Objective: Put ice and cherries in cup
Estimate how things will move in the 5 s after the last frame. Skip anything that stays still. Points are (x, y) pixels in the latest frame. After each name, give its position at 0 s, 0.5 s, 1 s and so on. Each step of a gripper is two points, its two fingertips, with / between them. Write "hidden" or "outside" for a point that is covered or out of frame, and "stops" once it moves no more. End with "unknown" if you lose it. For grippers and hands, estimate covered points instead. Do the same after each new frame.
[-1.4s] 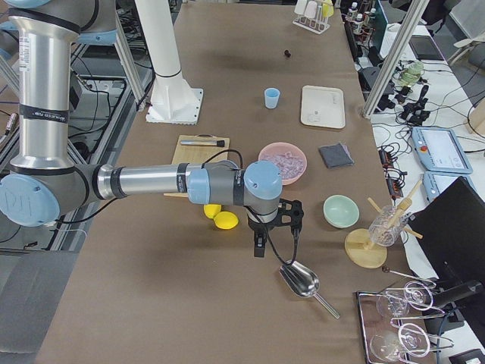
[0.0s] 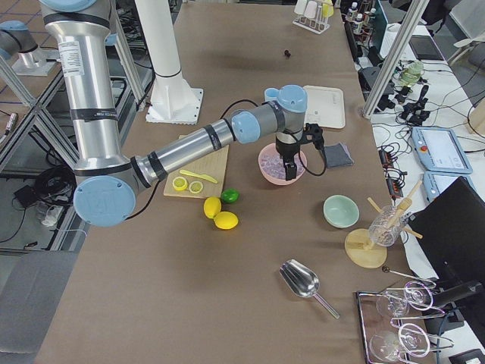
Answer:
robot's right gripper: (283, 160)/(289, 180) (278, 145)/(282, 160) (280, 149)/(283, 162) (285, 151)/(288, 163) (284, 156)/(287, 167) (282, 162)/(285, 171) (282, 163)/(284, 170) (284, 160)/(284, 162) (284, 157)/(286, 162) stops

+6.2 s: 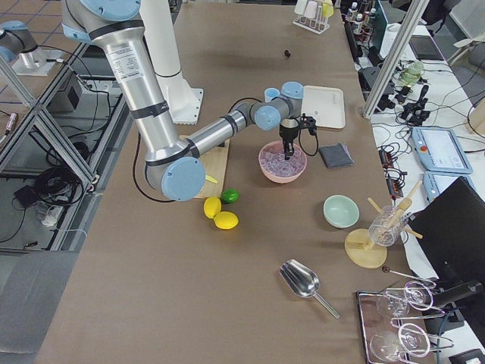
clear ice cube: (284, 159) (287, 132) (285, 106) (278, 87) hidden hidden hidden hidden hidden hidden hidden
robot's right gripper: (286, 155)/(287, 159) (293, 131)/(293, 134) (289, 99)/(289, 102) (280, 85)/(280, 87) (278, 84)/(278, 91) (282, 102)/(283, 114) (285, 138)/(288, 151) (276, 146)/(280, 158) (271, 151)/(275, 161) (270, 158)/(272, 162) (273, 153)/(274, 156)

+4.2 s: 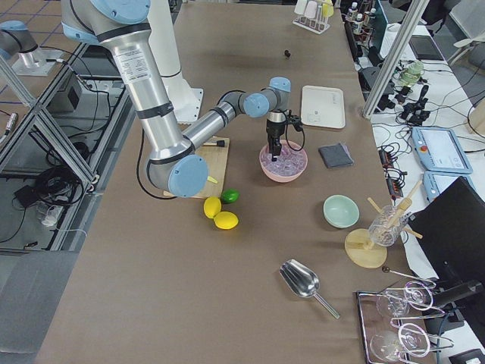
robot's right gripper: (270, 155)/(273, 162) (270, 158)/(271, 162) (280, 140)/(282, 143) (286, 108)/(287, 112) (278, 91)/(278, 94) (275, 89)/(275, 94) (275, 91)/(275, 102) (283, 127)/(288, 139) (282, 155)/(289, 167) (282, 157)/(288, 168) (277, 155)/(282, 165)

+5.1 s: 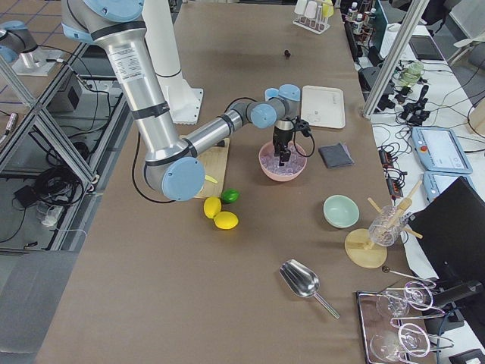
robot's left gripper: outside outside outside outside outside outside outside outside outside/(288, 6) (300, 19)/(298, 27) (300, 28)/(298, 36)
robot's right gripper: (276, 156)/(281, 165) (275, 160)/(280, 168) (276, 163)/(279, 167) (284, 154)/(286, 158) (284, 117)/(286, 121) (277, 90)/(278, 93) (272, 88)/(273, 92) (278, 86)/(279, 95) (310, 124)/(316, 139) (309, 182)/(317, 204) (278, 208)/(281, 234)

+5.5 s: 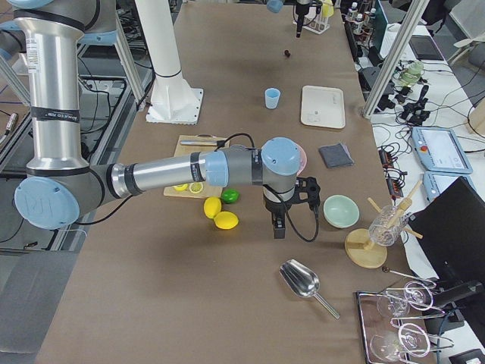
dark red cherries: (287, 53) (287, 53) (287, 53) (287, 53) (288, 53) (290, 52) (295, 49) (300, 46) (292, 57) (281, 70) (272, 80)
robot's left gripper: (302, 25)/(300, 35) (294, 33)/(292, 41) (291, 49)/(287, 56) (291, 52)/(288, 57) (292, 54)/(291, 55) (293, 52)/(293, 53) (297, 49)/(297, 50) (304, 42)/(304, 43) (294, 56)/(294, 57) (277, 74)/(277, 75) (276, 76)/(276, 77)
robot's right gripper: (267, 213)/(269, 240) (257, 218)/(258, 246) (251, 222)/(253, 250) (249, 224)/(251, 252) (243, 225)/(244, 253) stops

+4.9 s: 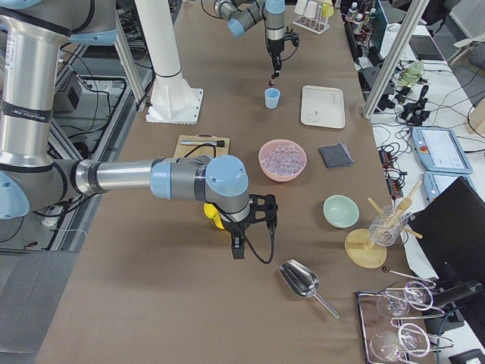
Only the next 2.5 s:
robot's left gripper: (276, 76)/(276, 77) (276, 76)/(276, 77) (280, 61)/(282, 69) (301, 11)/(303, 17) outside outside

